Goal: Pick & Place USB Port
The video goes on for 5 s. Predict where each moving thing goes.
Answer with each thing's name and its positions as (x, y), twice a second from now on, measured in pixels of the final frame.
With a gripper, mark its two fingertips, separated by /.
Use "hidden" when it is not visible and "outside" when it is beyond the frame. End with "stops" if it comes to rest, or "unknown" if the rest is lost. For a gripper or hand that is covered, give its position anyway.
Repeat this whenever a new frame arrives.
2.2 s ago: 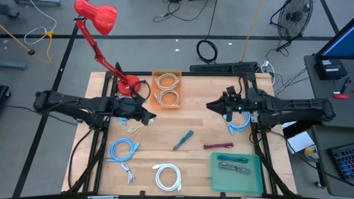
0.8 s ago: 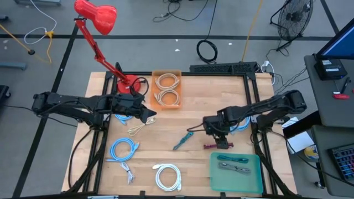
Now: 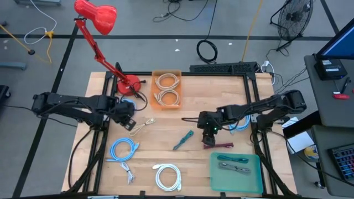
coiled blue cable: (125, 111) (125, 111) (125, 111) (125, 111) (124, 110) (128, 110) (128, 109) (129, 108) (136, 113) (153, 108) (170, 88)
robot's left gripper: (127, 121)/(128, 122) (116, 108)/(121, 109) (117, 108)/(122, 108) (115, 107)/(120, 108) (117, 109)/(122, 110) (117, 106)/(122, 107) (117, 107)/(122, 108) (120, 110)/(122, 111) (127, 118)/(129, 118) (148, 112)/(150, 111) (168, 89)/(168, 88)
robot's right gripper: (202, 141)/(203, 135) (193, 137)/(194, 131) (192, 136)/(193, 130) (191, 137)/(193, 131) (190, 138)/(192, 132) (190, 137)/(191, 131) (190, 137)/(191, 131) (190, 137)/(191, 131) (191, 139)/(192, 133) (190, 123)/(192, 118) (188, 110)/(189, 104)

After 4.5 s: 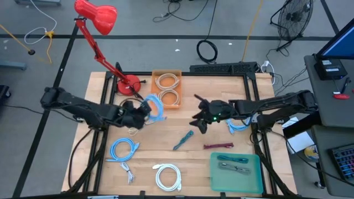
coiled blue cable: (153, 108) (170, 88) (179, 80) (182, 87) (188, 85) (192, 88) (191, 98) (188, 101) (186, 96) (186, 96) (183, 95)
robot's left gripper: (148, 112)/(150, 111) (168, 89)/(168, 88) (178, 84)/(178, 83) (180, 89)/(181, 88) (184, 94)/(186, 93) (172, 105)/(175, 105) (163, 77)/(165, 79) (178, 84)/(181, 94) (179, 80)/(181, 90) (180, 73)/(183, 83) (185, 78)/(186, 82)
robot's right gripper: (190, 123)/(192, 118) (188, 110)/(189, 104) (193, 100)/(195, 92) (190, 99)/(192, 92) (191, 96)/(191, 95) (198, 95)/(198, 94) (198, 103)/(198, 103) (194, 105)/(194, 105) stops

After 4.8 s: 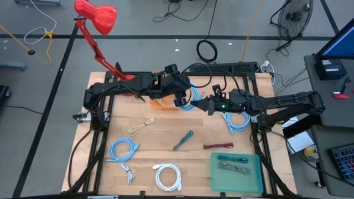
coiled blue cable: (186, 96) (178, 93) (170, 90) (169, 90) (169, 92) (167, 93) (165, 94) (164, 96) (163, 97) stops
robot's left gripper: (184, 75)/(187, 84) (172, 78)/(173, 79) (167, 78)/(167, 79) (168, 80)/(169, 80) (170, 84)/(170, 85) (168, 82)/(168, 82) (163, 88)/(163, 89) (163, 92)/(163, 92) (164, 93)/(164, 93) (162, 91)/(163, 95) (161, 90)/(161, 94)
robot's right gripper: (191, 104)/(191, 104) (191, 108)/(191, 106) stops

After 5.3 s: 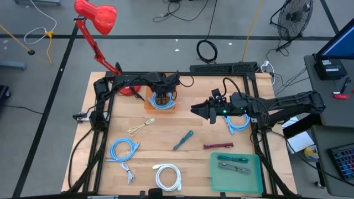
robot's left gripper: (162, 89)/(162, 94) (162, 85)/(163, 90) (164, 88)/(164, 91) (160, 97)/(160, 97) (164, 103)/(164, 103) (163, 107)/(163, 107) (164, 109)/(164, 109) (161, 106)/(161, 107) (168, 92)/(168, 94) (163, 106)/(163, 108) (157, 133)/(158, 136)
robot's right gripper: (191, 109)/(192, 107) (191, 109)/(192, 107) (191, 109)/(192, 107) (191, 109)/(192, 107) (191, 109)/(192, 107) (191, 109)/(192, 106) (191, 109)/(192, 106) (191, 109)/(192, 107) (192, 109)/(192, 106) (200, 107)/(200, 104) (208, 114)/(208, 111)

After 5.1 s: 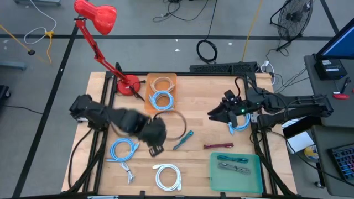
coiled blue cable: (123, 150) (123, 150) (123, 150) (123, 150) (123, 150) (127, 147) (139, 122) (158, 89) (162, 83) stops
robot's left gripper: (156, 137)/(157, 140) (127, 148)/(130, 149) (117, 141)/(120, 142) (113, 137)/(120, 143) (115, 143)/(121, 147) (117, 144)/(117, 144) (128, 121)/(129, 121) (148, 87)/(148, 87) (156, 73)/(156, 73) (155, 72)/(155, 72) (158, 78)/(158, 78)
robot's right gripper: (209, 117)/(208, 114) (210, 120)/(208, 116) (210, 120)/(208, 116) (209, 118)/(208, 115) (209, 118)/(208, 115) (209, 118)/(208, 115) (210, 120)/(208, 116) (208, 114)/(207, 111) (207, 111)/(207, 108) (207, 106)/(207, 103) (207, 102)/(207, 100)

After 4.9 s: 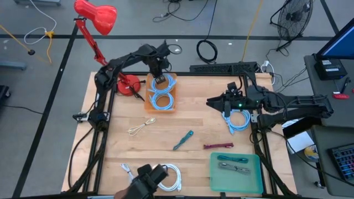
robot's left gripper: (158, 77)/(158, 78) (155, 75)/(155, 75) (154, 74)/(155, 75) (154, 76)/(156, 80) (162, 84)/(163, 88) (156, 88)/(156, 92) (157, 84)/(158, 89) (157, 86)/(158, 90) (156, 90)/(156, 91) (156, 87)/(156, 87) (155, 83)/(155, 83)

